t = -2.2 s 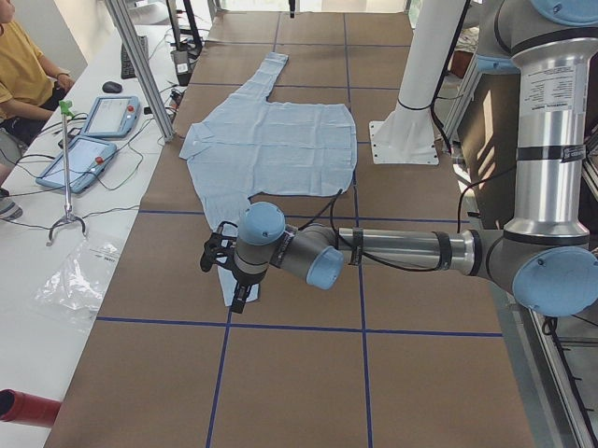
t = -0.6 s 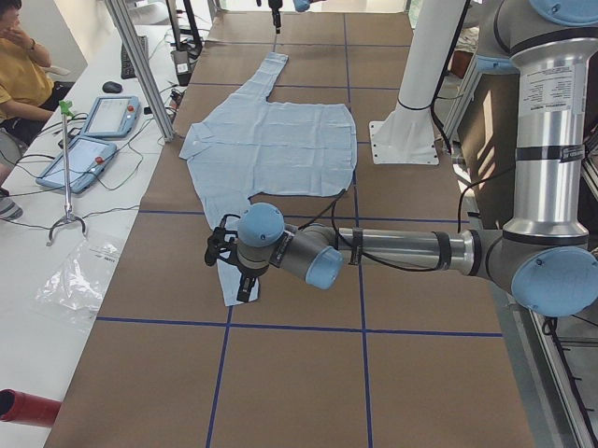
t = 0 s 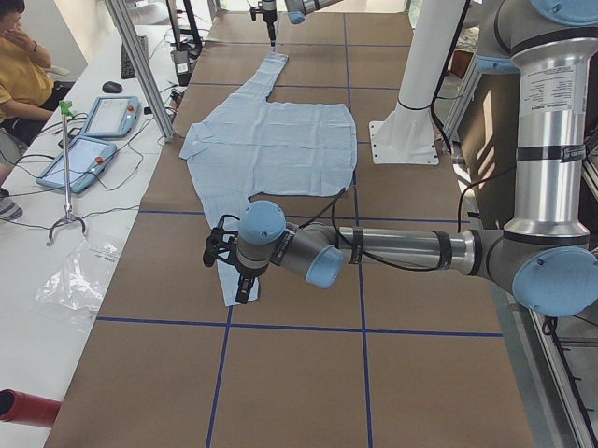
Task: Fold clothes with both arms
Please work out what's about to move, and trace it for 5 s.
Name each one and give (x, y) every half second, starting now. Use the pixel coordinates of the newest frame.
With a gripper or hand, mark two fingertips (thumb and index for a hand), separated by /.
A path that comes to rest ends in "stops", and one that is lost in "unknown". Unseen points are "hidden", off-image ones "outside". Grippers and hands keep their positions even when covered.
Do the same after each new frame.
human hand on the left: (62, 113)/(68, 118) (62, 113)/(68, 118) (62, 113)/(68, 118) (62, 113)/(68, 118) (62, 113)/(68, 118) (63, 108)/(69, 112) (64, 100)/(70, 103) (66, 92)/(71, 94) (55, 74)/(59, 75) (34, 50)/(35, 46) (13, 25)/(10, 18)
human hand on the right: (9, 36)/(3, 33) (9, 35)/(3, 32) (9, 35)/(3, 31) (9, 35)/(3, 31) (9, 35)/(3, 31) (19, 44)/(15, 42) (36, 60)/(36, 60) (54, 76)/(57, 79) (61, 84)/(66, 88) stops
robot's right gripper: (273, 47)/(271, 39) (273, 54)/(270, 46) (271, 56)/(268, 49) (272, 56)/(270, 50) (272, 56)/(271, 51) (272, 55)/(271, 53) (267, 50)/(267, 50) (267, 47)/(267, 47) (267, 65)/(267, 65) (259, 96)/(259, 96) (249, 127)/(249, 127)

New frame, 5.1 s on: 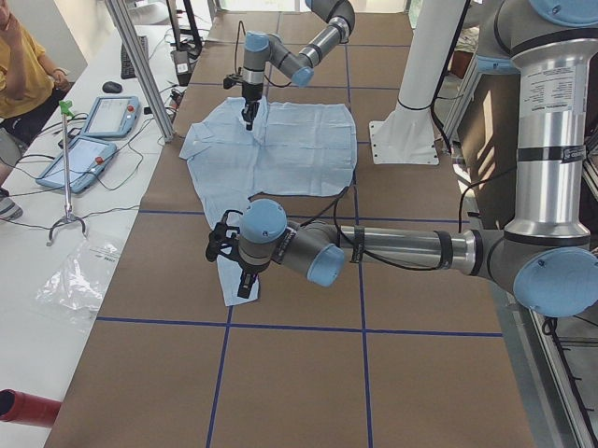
human hand on the left: (8, 19)/(5, 11) (8, 19)/(4, 11) (8, 19)/(4, 11) (8, 19)/(4, 12) (11, 24)/(7, 17) (33, 62)/(33, 60) (54, 99)/(59, 102) (62, 113)/(68, 118) stops
robot's left gripper: (245, 289)/(255, 258) (244, 292)/(254, 261) (245, 292)/(255, 261) (244, 290)/(255, 259) (238, 296)/(248, 265) (225, 306)/(232, 276) (238, 297)/(237, 269) (246, 302)/(244, 277) (251, 300)/(248, 278) (254, 300)/(252, 281) (258, 302)/(255, 285)
robot's right gripper: (249, 131)/(249, 131) (250, 138)/(250, 138) (252, 143)/(252, 143) (252, 145)/(252, 145) (247, 147)/(252, 141) (247, 137)/(256, 130) (253, 118)/(261, 113) (248, 92)/(257, 88) (255, 79)/(263, 76) stops

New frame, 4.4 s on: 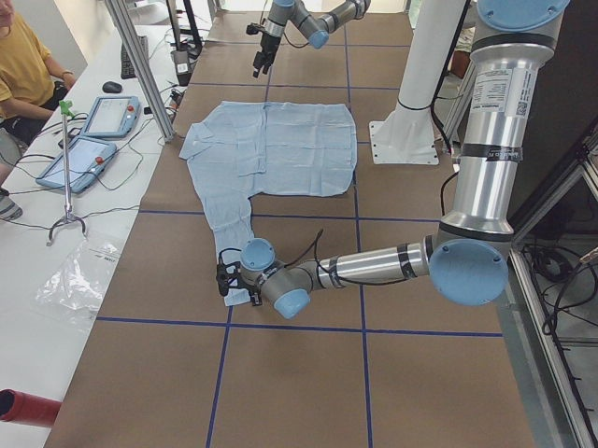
light blue long-sleeved shirt: (264, 164) (264, 164) (264, 164) (264, 162) (265, 160) (267, 155) (269, 151) stops
robot's left gripper: (253, 299)/(251, 280) (258, 302)/(255, 285) (257, 299)/(256, 288) (258, 283)/(258, 283) (233, 229)/(233, 229) (228, 171)/(228, 171) (246, 119)/(246, 119) (264, 100)/(264, 100) (271, 100)/(271, 99) (275, 102)/(271, 88) (281, 107)/(277, 89)
robot's right gripper: (255, 78)/(264, 75) (255, 78)/(263, 75) (255, 77)/(264, 74) (256, 76)/(264, 73) (257, 72)/(264, 67) (258, 64)/(264, 59) (260, 56)/(266, 51) (260, 56)/(266, 50) (262, 55)/(268, 49) (263, 55)/(268, 50) (276, 69)/(281, 64)

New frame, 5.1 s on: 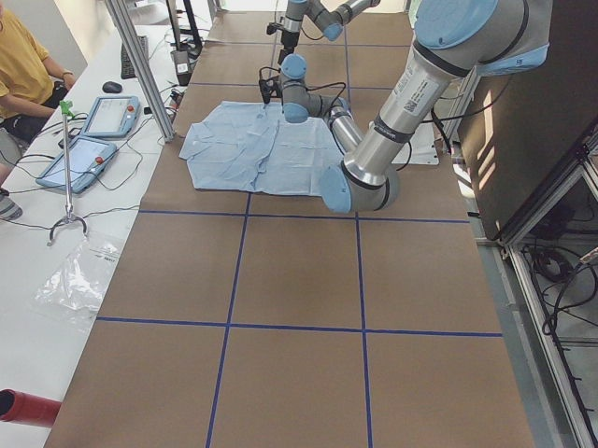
human hand on the right: (67, 87)/(73, 91) (68, 86)/(75, 90) (70, 84)/(77, 88) (73, 82)/(80, 84) (76, 79)/(83, 81) (73, 70)/(79, 70) (55, 46)/(59, 43) (37, 27)/(39, 21) (18, 16)/(17, 6) (34, 35)/(37, 28) (50, 55)/(57, 51)
robot's left gripper: (284, 113)/(280, 95) (290, 137)/(287, 119) (291, 147)/(289, 129) (291, 149)/(289, 131) (291, 150)/(289, 132) (291, 150)/(289, 132) (291, 150)/(288, 133) (291, 151)/(288, 133) (290, 151)/(288, 133) (290, 153)/(288, 135) (291, 171)/(287, 155)
robot's right gripper: (281, 75)/(286, 70) (310, 98)/(317, 92) (325, 107)/(333, 100) (331, 110)/(340, 103) (333, 111)/(341, 104) (334, 111)/(342, 104) (336, 111)/(344, 104) (338, 111)/(345, 104) (340, 110)/(344, 106) (342, 107)/(342, 107) (343, 104)/(343, 104)

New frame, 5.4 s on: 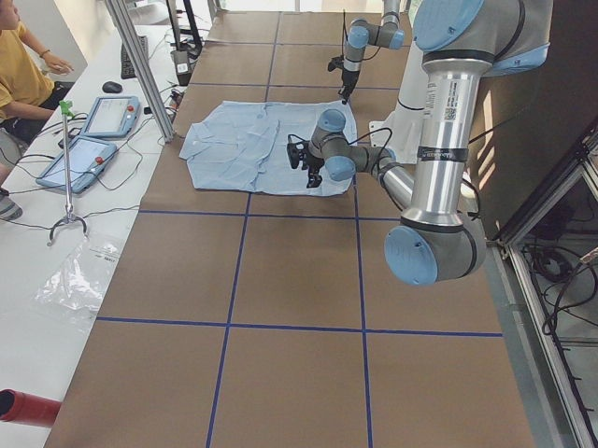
human hand on the left: (62, 113)/(68, 118) (62, 113)/(68, 118) (62, 113)/(68, 118) (37, 106)/(42, 113) (9, 99)/(13, 108) outside outside outside outside outside outside
human hand on the right: (63, 70)/(73, 69) (58, 71)/(69, 71) (53, 72)/(65, 72) (48, 73)/(59, 76) (43, 75)/(53, 80) (45, 76)/(53, 80) (46, 77)/(54, 81) (48, 78)/(54, 81) outside outside outside
robot's left gripper: (309, 187)/(304, 171) (332, 193)/(327, 178) (337, 194)/(332, 180) (340, 195)/(335, 183) (342, 196)/(338, 185) (343, 195)/(340, 186) (342, 190)/(342, 190) (345, 185)/(345, 185) (356, 174)/(356, 174) (363, 164)/(363, 163) (332, 142)/(332, 141)
robot's right gripper: (344, 104)/(344, 104) (344, 105)/(344, 104) (344, 104)/(344, 104) (344, 105)/(344, 105) (344, 105)/(345, 105) (345, 105)/(345, 105) (345, 105)/(345, 105) (346, 104)/(346, 104) (352, 96)/(352, 96) (350, 89)/(350, 89) (328, 80)/(329, 80)

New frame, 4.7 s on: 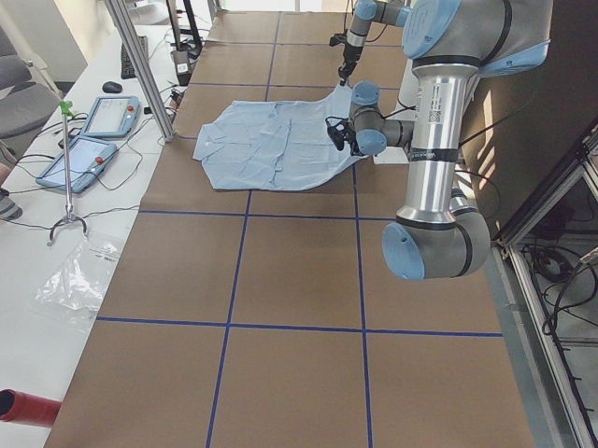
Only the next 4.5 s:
light blue long-sleeved shirt: (281, 143) (271, 143) (260, 143) (254, 143) (251, 144) (248, 144) stops
robot's left gripper: (354, 156)/(354, 156) (318, 136)/(318, 135) (298, 139)/(298, 139) (268, 143)/(268, 143) (241, 158)/(241, 158) (219, 173)/(219, 172) (207, 179)/(207, 179) (210, 181)/(210, 181) (213, 184)/(209, 178) (215, 183)/(212, 175)
robot's right gripper: (342, 86)/(342, 86) (321, 75)/(321, 75) (306, 68)/(306, 68) (286, 71)/(286, 71) (259, 79)/(259, 79) (241, 89)/(241, 89) (237, 93)/(237, 93) (236, 95)/(236, 95) (232, 97)/(239, 94) (250, 97)/(263, 91)

